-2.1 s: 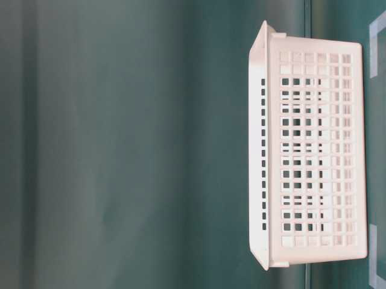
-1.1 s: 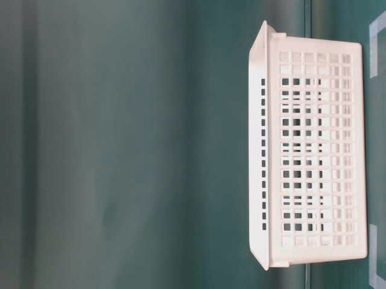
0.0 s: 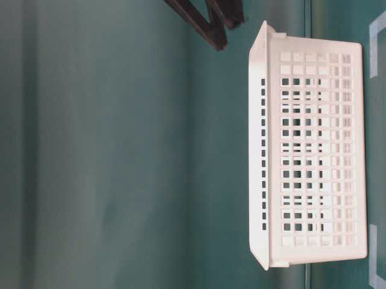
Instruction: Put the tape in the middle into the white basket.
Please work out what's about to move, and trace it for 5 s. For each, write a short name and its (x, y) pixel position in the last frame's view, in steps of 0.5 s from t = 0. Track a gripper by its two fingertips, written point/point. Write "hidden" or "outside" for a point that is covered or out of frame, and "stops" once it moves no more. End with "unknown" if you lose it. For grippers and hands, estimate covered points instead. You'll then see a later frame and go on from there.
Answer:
black robot gripper: (221, 48)/(237, 26) (260, 85)/(281, 69) (303, 109)/(333, 97) (345, 126)/(374, 118) (381, 142)/(385, 138) (385, 154)/(385, 153) (385, 157)/(385, 160) (385, 160)/(385, 167) (385, 162)/(385, 172) (379, 162)/(385, 170) (349, 162)/(369, 168)

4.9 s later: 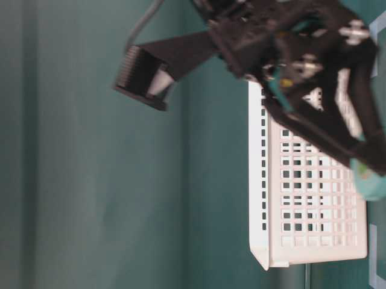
teal tape roll: (370, 165) (295, 145) (252, 144) (233, 135) (226, 116) (223, 109) (221, 107) (276, 106) (331, 105) (344, 105) (344, 105)
black robot gripper: (364, 166)/(385, 172) (286, 147)/(300, 153) (245, 148)/(252, 154) (228, 141)/(233, 147) (222, 128)/(227, 127) (220, 123)/(225, 120) (217, 121)/(223, 118) (212, 124)/(217, 122) (207, 127)/(212, 126) (207, 118)/(214, 116) (211, 99)/(220, 90)

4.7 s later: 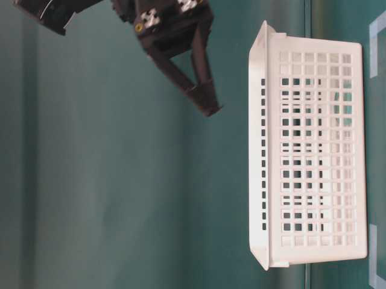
black robot gripper: (207, 114)/(215, 111) (212, 91)/(223, 79) outside outside outside outside outside outside outside outside outside

